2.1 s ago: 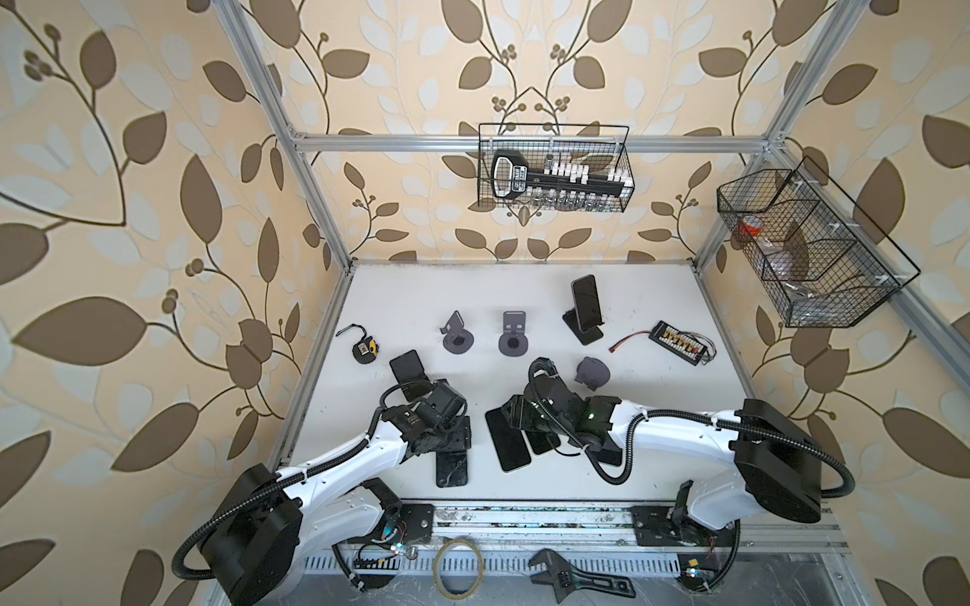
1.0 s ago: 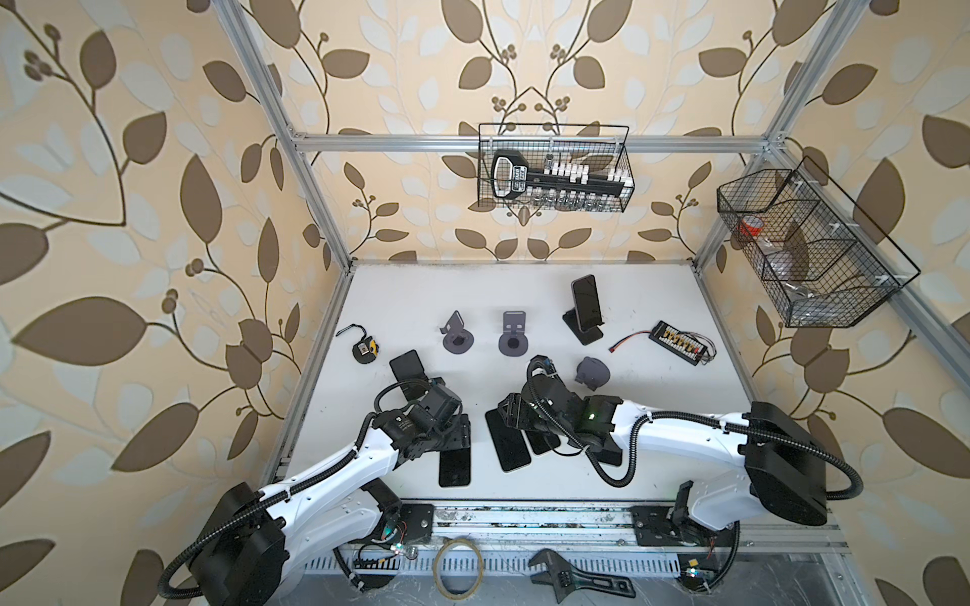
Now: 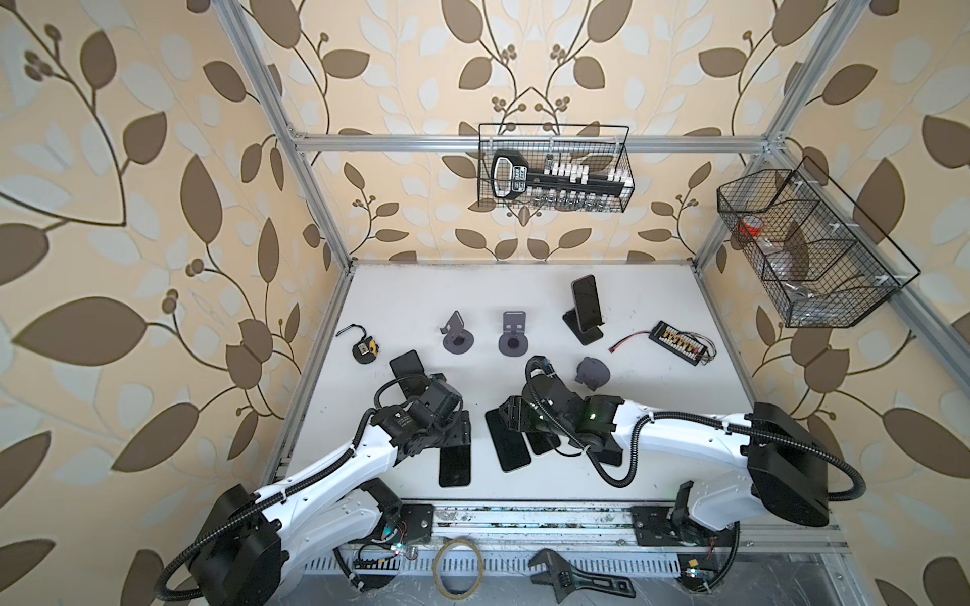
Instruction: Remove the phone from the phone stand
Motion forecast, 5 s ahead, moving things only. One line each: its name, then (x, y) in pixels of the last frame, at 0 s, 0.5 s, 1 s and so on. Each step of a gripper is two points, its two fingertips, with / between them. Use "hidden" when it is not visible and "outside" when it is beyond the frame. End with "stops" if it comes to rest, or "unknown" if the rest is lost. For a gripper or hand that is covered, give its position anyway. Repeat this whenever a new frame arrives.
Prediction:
robot's left gripper: (438, 431)/(469, 428) (445, 420)/(476, 420) (465, 405)/(493, 414) (496, 387)/(518, 406) (510, 386)/(528, 408) (520, 381)/(536, 404) (527, 375)/(543, 396) (529, 365)/(547, 384) (529, 362)/(547, 380) (535, 352)/(553, 366) (543, 340)/(562, 352)
robot's right gripper: (501, 409)/(525, 409) (501, 406)/(525, 403) (522, 394)/(543, 389) (539, 380)/(557, 372) (551, 375)/(568, 366) (563, 364)/(580, 356) (565, 359)/(582, 352) (565, 360)/(582, 353) (567, 358)/(585, 352) (572, 343)/(592, 338) (583, 323)/(605, 320)

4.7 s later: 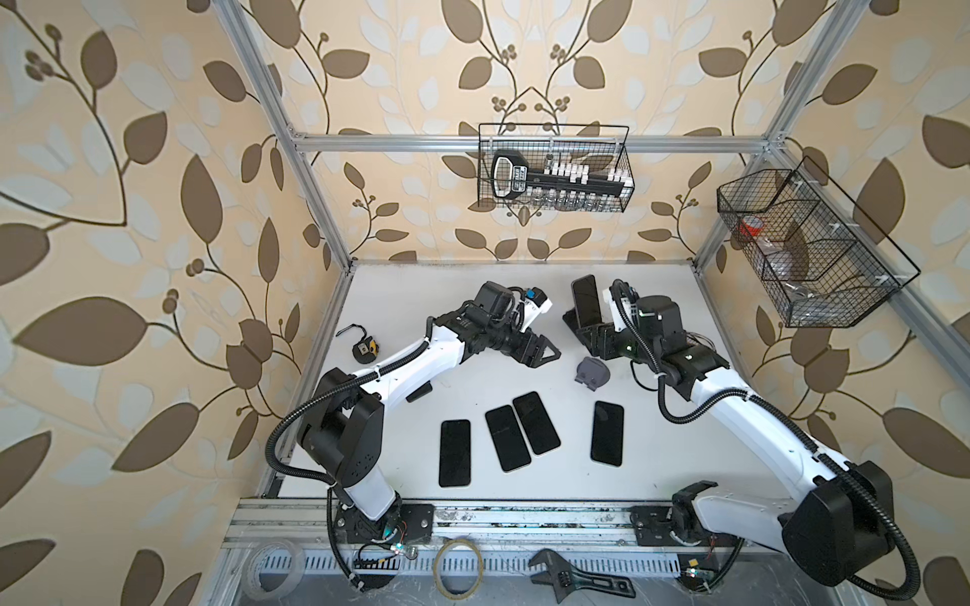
robot's right gripper: (578, 332)/(599, 329) (582, 319)/(605, 317) (581, 315)/(606, 314) (578, 305)/(605, 303) (575, 305)/(603, 300) (573, 303)/(601, 297) stops

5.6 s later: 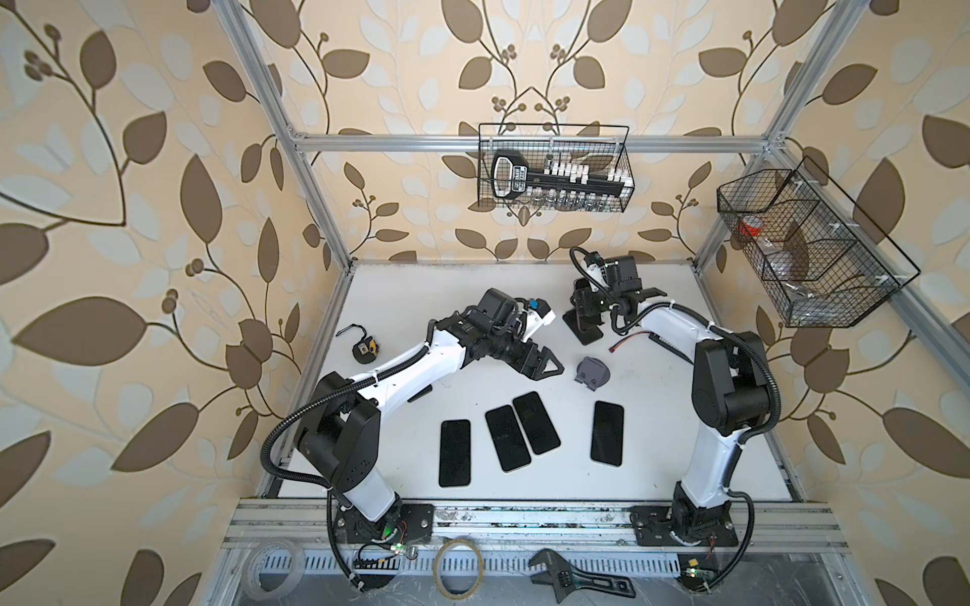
black phone with purple edge: (588, 301) (588, 301) (588, 301) (590, 300) (590, 299) (594, 298) (589, 303) (586, 313) (593, 332) (596, 339) (597, 341)
robot's right gripper: (572, 299)/(595, 292) (573, 299)/(595, 293) (573, 299)/(595, 292) (574, 296)/(597, 289) (575, 295)/(597, 289) (579, 291)/(602, 286) (575, 296)/(599, 292) (567, 305)/(591, 300) (576, 329)/(601, 326) stops

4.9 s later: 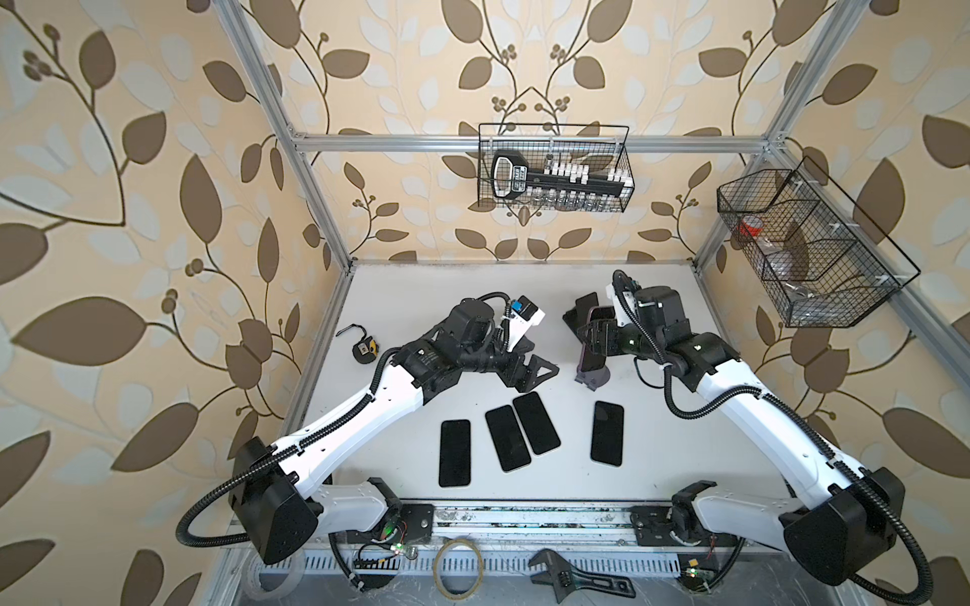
black phone with purple edge: (597, 339) (597, 347) (599, 358) (602, 366) (606, 374) (606, 382) (604, 387) (603, 388) (598, 396) (592, 405) (584, 411)
robot's left gripper: (534, 347)/(557, 370) (535, 349)/(558, 371) (529, 359)/(550, 386) (516, 366)/(532, 404) (514, 364)/(531, 402) (513, 363)/(531, 400) (514, 364)/(532, 401) (516, 369)/(533, 405) (520, 376)/(535, 412) (525, 388)/(538, 424) (525, 394)/(537, 430)
robot's right gripper: (579, 332)/(604, 330) (578, 338)/(603, 337) (581, 349)/(605, 348) (581, 359)/(605, 358) (589, 365)/(613, 367) (587, 371)/(611, 373) (587, 377)/(611, 379) (585, 379)/(609, 381) (582, 388)/(606, 389) (573, 398)/(597, 398) (565, 404)/(589, 403)

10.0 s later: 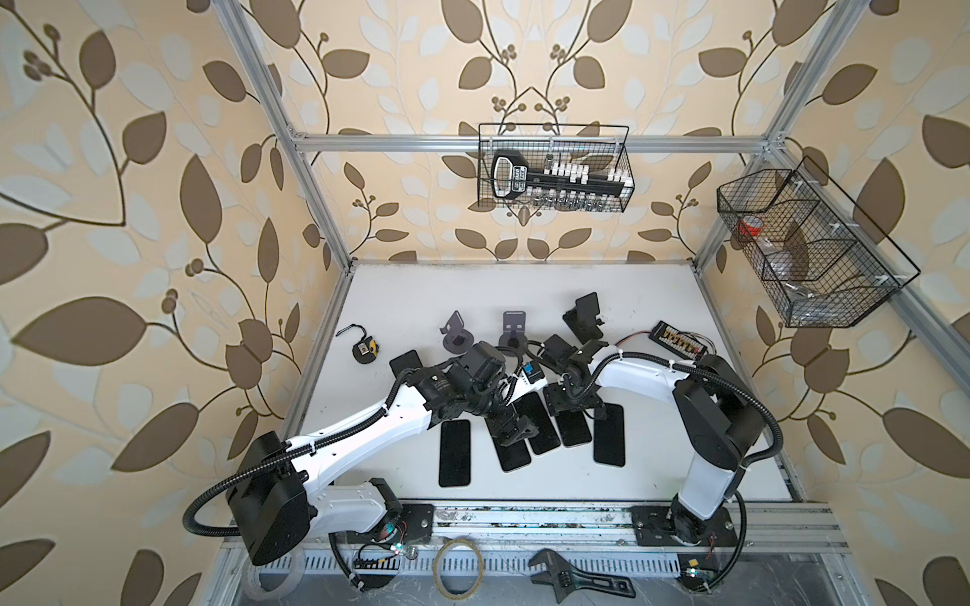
robot's left gripper: (521, 401)/(536, 433) (520, 401)/(536, 433) (519, 399)/(535, 432) (516, 390)/(533, 423) (508, 374)/(527, 410) (473, 338)/(502, 366) (442, 319)/(477, 334) (410, 314)/(447, 316) (374, 346)/(411, 339) (374, 351)/(411, 345) (389, 350)/(426, 349)
robot's right gripper: (552, 411)/(580, 406) (550, 411)/(581, 405) (549, 409)/(582, 403) (547, 399)/(583, 393) (546, 390)/(582, 384) (545, 361)/(580, 356) (577, 313)/(612, 316) (622, 303)/(658, 314) (662, 335)/(702, 350) (644, 339)/(683, 347) (637, 345)/(676, 349)

